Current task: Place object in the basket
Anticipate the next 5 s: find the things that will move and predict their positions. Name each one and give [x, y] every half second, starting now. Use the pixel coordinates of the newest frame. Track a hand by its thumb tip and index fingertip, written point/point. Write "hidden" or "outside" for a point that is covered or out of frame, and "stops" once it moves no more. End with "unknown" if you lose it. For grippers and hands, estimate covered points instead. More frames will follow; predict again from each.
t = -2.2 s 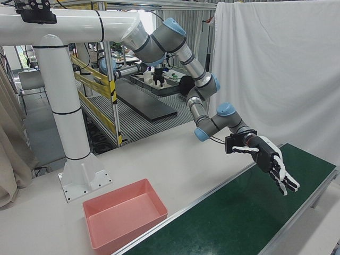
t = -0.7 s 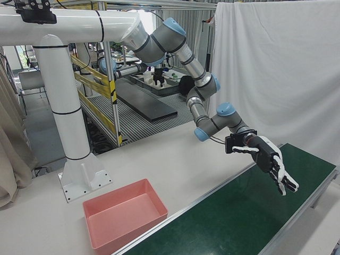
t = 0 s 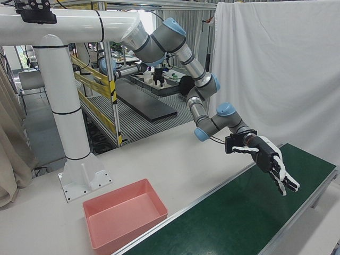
clear plastic bottle with red cap: hidden hidden hidden hidden hidden hidden hidden [131, 253] [144, 250] [157, 247] [168, 243]
five-fingered robot hand: [233, 148]/[282, 181] [232, 149]/[280, 182] [232, 149]/[279, 182] [232, 149]/[279, 182] [232, 149]/[280, 182] [225, 155]/[271, 190] [217, 163]/[261, 201] [209, 170]/[251, 210] [202, 175]/[246, 217] [196, 180]/[241, 224] [192, 183]/[238, 227]

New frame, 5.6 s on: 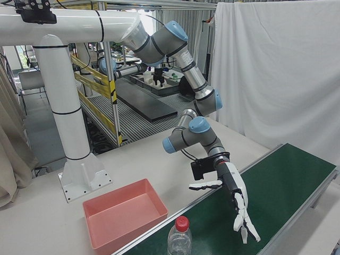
clear plastic bottle with red cap: [180, 239] [189, 236] [198, 232] [205, 228] [206, 218] [201, 204] [196, 189] [179, 179] [154, 172] [144, 182] [134, 192]
five-fingered robot hand: [189, 186]/[236, 230] [191, 195]/[237, 241] [192, 202]/[237, 250] [189, 203]/[234, 250] [187, 199]/[225, 239] [184, 191]/[209, 215] [181, 183]/[193, 192] [166, 174]/[171, 177] [142, 165]/[145, 170] [134, 158]/[135, 174] [126, 150]/[125, 178]

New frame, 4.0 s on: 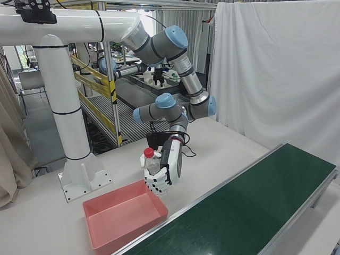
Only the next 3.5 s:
clear plastic bottle with red cap: [155, 172] [144, 181] [134, 191] [124, 201] [121, 218] [119, 225] stops
five-fingered robot hand: [142, 166]/[146, 170] [134, 158]/[136, 174] [126, 151]/[126, 178] [119, 143]/[116, 182] [122, 141]/[118, 185] stops

